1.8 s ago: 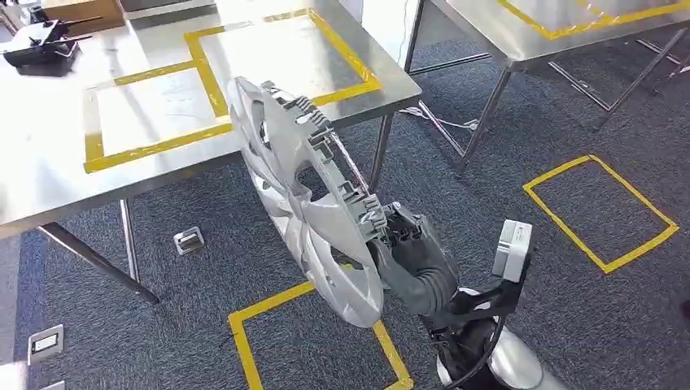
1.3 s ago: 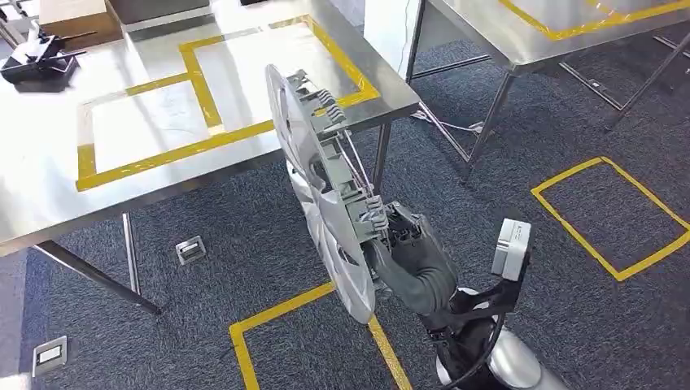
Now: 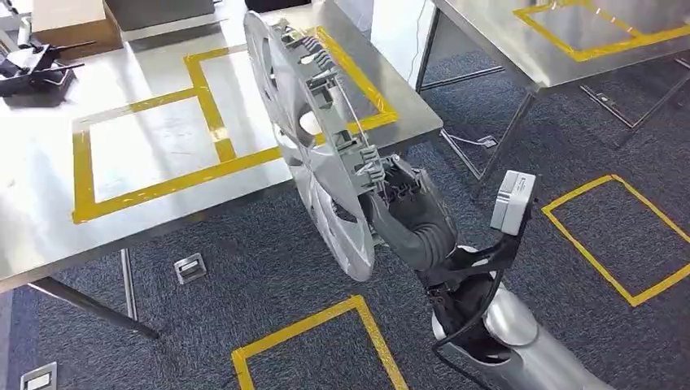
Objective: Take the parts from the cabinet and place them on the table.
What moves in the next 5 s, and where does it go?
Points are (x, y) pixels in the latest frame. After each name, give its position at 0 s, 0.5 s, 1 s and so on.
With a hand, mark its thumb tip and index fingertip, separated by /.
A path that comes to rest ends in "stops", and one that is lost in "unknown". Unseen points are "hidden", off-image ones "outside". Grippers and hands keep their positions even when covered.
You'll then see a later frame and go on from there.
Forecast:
silver plastic hubcap: (313, 145) (305, 149) (312, 148) (307, 153) (305, 154) (306, 159) (304, 161) (304, 162) (320, 146) (330, 139) (309, 184)
grey five-fingered robot hand: (363, 196)/(356, 172) (364, 191)/(354, 170) (362, 189)/(354, 168) (361, 189)/(354, 170) (354, 189)/(346, 170) (351, 189)/(344, 170) (347, 189)/(340, 170) (347, 190)/(339, 170) (334, 189)/(333, 166) (315, 192)/(321, 168) (295, 222)/(293, 196)

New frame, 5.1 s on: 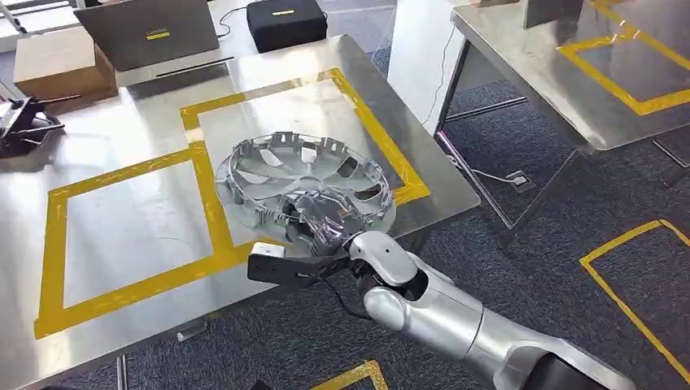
silver plastic hubcap: (305, 193) (310, 214) (310, 216) (311, 217) (313, 217) (300, 215) (303, 206) (302, 190) (300, 173) (309, 156) (318, 139)
grey five-fingered robot hand: (291, 228)/(288, 203) (282, 235)/(267, 201) (319, 207)/(286, 168) (392, 203)/(332, 130) (491, 232)/(409, 125) (521, 239)/(433, 126) (519, 238)/(431, 127) (521, 238)/(432, 127) (524, 237)/(436, 126) (529, 238)/(442, 127) (535, 240)/(448, 128)

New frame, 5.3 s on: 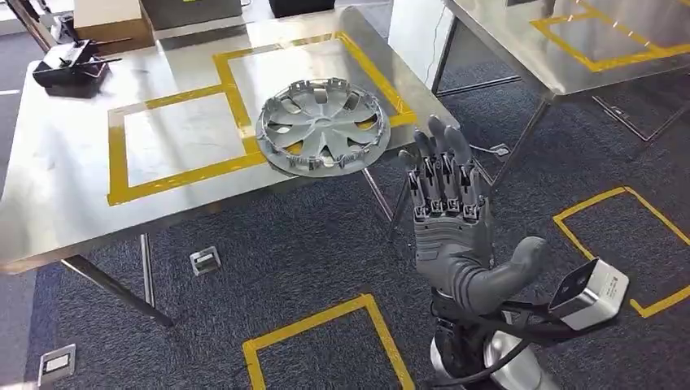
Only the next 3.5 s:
silver plastic hubcap: (323, 128) (315, 116) (326, 102) (320, 87) (322, 75) (316, 69) (324, 65) (309, 65)
grey five-fingered robot hand: (538, 240)/(452, 128) (544, 238)/(456, 126) (548, 238)/(461, 127) (549, 237)/(466, 129) (512, 228)/(452, 147) (426, 245)/(420, 215) outside outside

